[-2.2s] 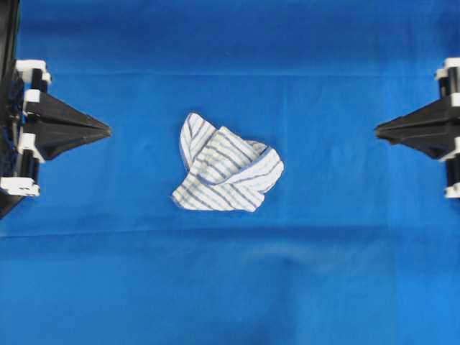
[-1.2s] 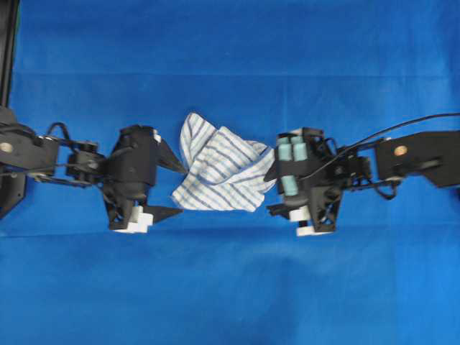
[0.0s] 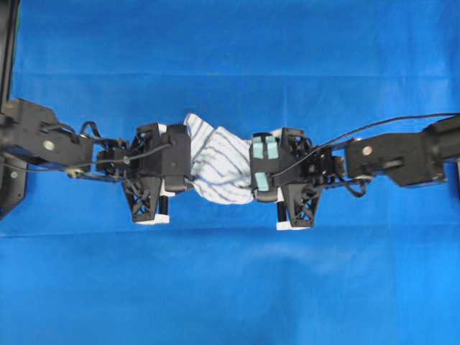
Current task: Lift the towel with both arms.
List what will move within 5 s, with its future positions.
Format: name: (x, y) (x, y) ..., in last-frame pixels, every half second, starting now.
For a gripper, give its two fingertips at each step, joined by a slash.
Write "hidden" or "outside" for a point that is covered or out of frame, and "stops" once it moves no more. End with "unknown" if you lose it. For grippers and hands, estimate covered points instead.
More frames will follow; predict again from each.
white towel with blue stripes: (224, 163) (235, 155) (244, 145) (243, 133) (248, 144) (257, 168) (261, 178) (261, 178) (261, 176) (260, 175) (249, 175)
robot's left gripper: (196, 182)/(196, 187) (186, 161)/(186, 167) (160, 125)/(159, 133) (158, 112)/(157, 120) (161, 79)/(155, 151) (182, 99)/(178, 166) (227, 138)/(224, 192) (241, 158)/(240, 204) (240, 165)/(239, 202) (240, 179)/(240, 184) (231, 169)/(231, 175)
robot's right gripper: (253, 197)/(252, 181) (260, 170)/(259, 151) (281, 135)/(280, 111) (288, 122)/(287, 95) (286, 143)/(283, 70) (286, 156)/(284, 89) (299, 204)/(297, 154) (298, 213)/(298, 169) (295, 217)/(295, 175) (293, 203)/(293, 187) (286, 195)/(286, 177)

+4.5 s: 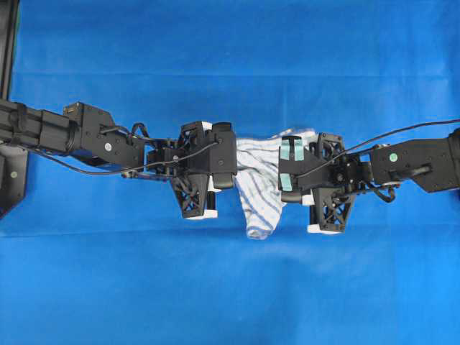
white towel with blue stripes: (260, 175) (249, 175) (227, 157) (208, 122) (206, 111) (212, 133) (218, 162) (224, 190) (224, 190) (223, 190) (219, 189)
robot's left gripper: (240, 179)/(240, 184) (231, 169)/(231, 174) (192, 143)/(192, 150) (157, 102)/(156, 112) (155, 92)/(154, 102) (161, 57)/(156, 135) (174, 93)/(171, 160) (201, 150)/(197, 202) (207, 181)/(202, 225) (207, 189)/(203, 223) (198, 199)/(197, 203)
robot's right gripper: (293, 203)/(293, 187) (286, 195)/(286, 177) (277, 158)/(279, 136) (280, 112)/(282, 83) (281, 101)/(283, 72) (265, 116)/(273, 37) (270, 139)/(278, 73) (277, 191)/(282, 142) (265, 223)/(266, 179) (263, 224)/(264, 184) (263, 204)/(263, 190)

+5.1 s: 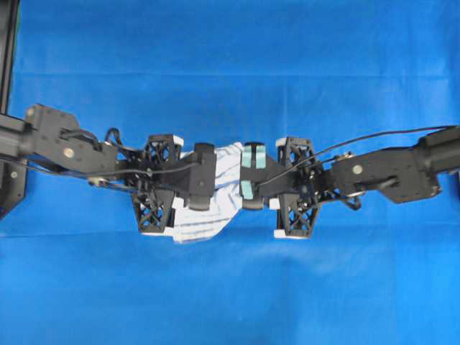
white towel with blue stripes: (218, 188) (209, 158) (206, 111) (204, 82) (196, 102) (187, 134) (177, 166) (175, 173) (175, 173) (175, 171) (183, 154)
robot's left gripper: (197, 195)/(197, 200) (193, 151)/(193, 157) (179, 105)/(178, 113) (174, 61)/(174, 69) (175, 58)/(175, 69) (176, 38)/(176, 113) (184, 104)/(184, 163) (180, 137)/(181, 185) (179, 154)/(180, 197) (178, 163)/(178, 189) (188, 163)/(188, 168)
robot's right gripper: (262, 201)/(262, 187) (256, 149)/(258, 132) (271, 83)/(276, 61) (283, 58)/(289, 33) (283, 61)/(289, 33) (278, 84)/(296, 10) (265, 136)/(279, 79) (243, 178)/(252, 132) (222, 200)/(230, 159) (215, 196)/(220, 171) (223, 168)/(226, 153)

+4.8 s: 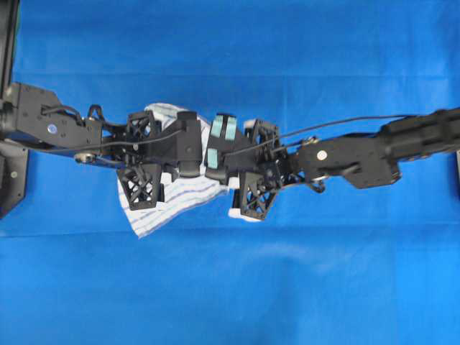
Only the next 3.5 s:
white towel with blue stripes: (176, 167) (194, 131) (206, 97) (208, 67) (209, 80) (215, 155) stops
robot's left gripper: (182, 171)/(183, 177) (192, 127)/(193, 134) (197, 74)/(197, 83) (200, 40)/(200, 50) (202, 29)/(203, 57) (191, 9)/(192, 90) (196, 78)/(197, 140) (188, 107)/(188, 161)
robot's right gripper: (220, 182)/(223, 169) (240, 122)/(245, 105) (259, 46)/(267, 23) (270, 27)/(278, 0) (269, 37)/outside (267, 59)/outside (264, 114)/(282, 53) (270, 151)/(280, 101)

